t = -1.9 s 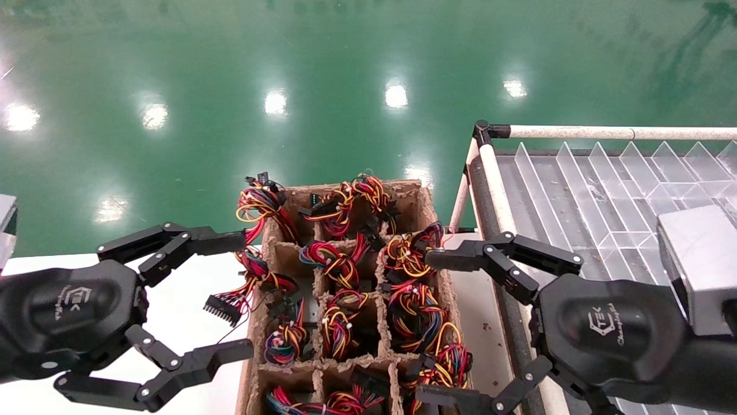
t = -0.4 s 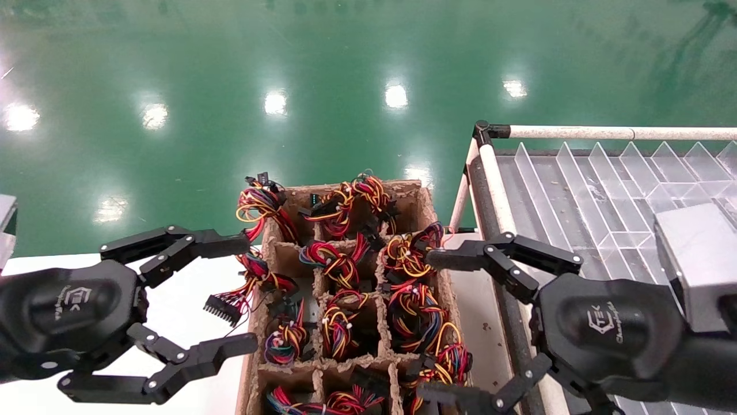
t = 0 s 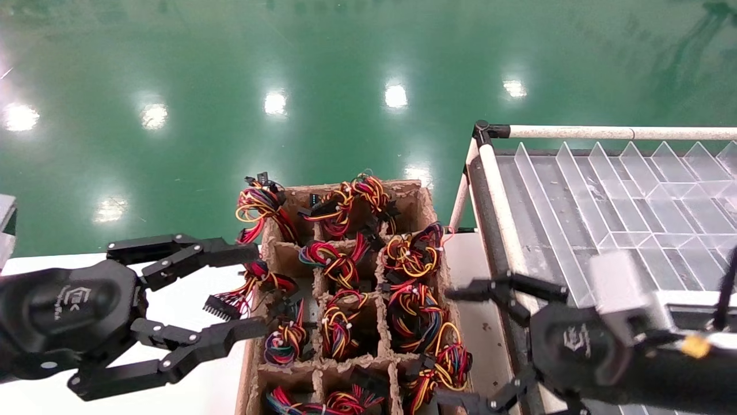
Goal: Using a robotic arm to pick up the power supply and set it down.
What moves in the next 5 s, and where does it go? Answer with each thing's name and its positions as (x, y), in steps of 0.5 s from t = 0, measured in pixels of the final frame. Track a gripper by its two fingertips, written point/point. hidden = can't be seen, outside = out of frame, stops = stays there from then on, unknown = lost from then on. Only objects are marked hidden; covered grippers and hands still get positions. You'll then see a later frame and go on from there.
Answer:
grey power supply with coloured cables: (434, 397) (434, 397) (434, 397) (434, 397) (435, 392) (442, 353) (461, 229) (470, 119) (505, 127) (533, 96) (527, 105)
robot's left gripper: (258, 328)/(255, 249) (267, 301)/(265, 268) (268, 288)/(268, 280) stops
robot's right gripper: (443, 410)/(445, 325) outside/(450, 355) outside/(446, 364) (445, 409)/(446, 378) (445, 383)/(445, 369) (458, 281)/(459, 269) (496, 91)/(499, 80) (509, 9)/(514, 1) (528, 1)/outside outside (556, 13)/(562, 8)

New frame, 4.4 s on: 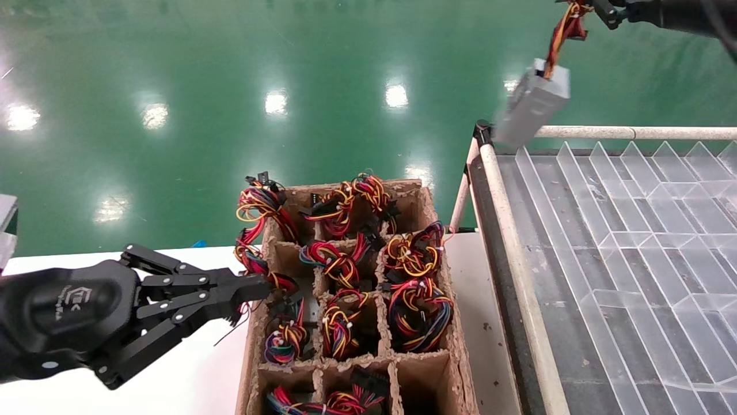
grey power supply with coloured cables: (534, 95) (529, 104) (523, 113) (518, 121) (518, 124) (517, 127) (517, 130) stops
robot's left gripper: (268, 286)/(268, 281) (268, 286)/(268, 281) (268, 286)/(268, 281) (268, 286)/(268, 281) (268, 286)/(268, 281) (268, 286)/(268, 281) (268, 286)/(268, 281) (268, 286)/(268, 281) (268, 286)/(268, 281) (268, 292)/(267, 276) (265, 311)/(262, 260)
robot's right gripper: outside (562, 9)/(567, 4) (532, 18)/(537, 13) (505, 43)/(509, 38) (495, 61)/(499, 57) (492, 58)/(500, 49) (486, 52)/(507, 28) (466, 57)/(499, 20) (454, 80)/(490, 42) (441, 125)/(474, 83) (427, 223)/(449, 163)

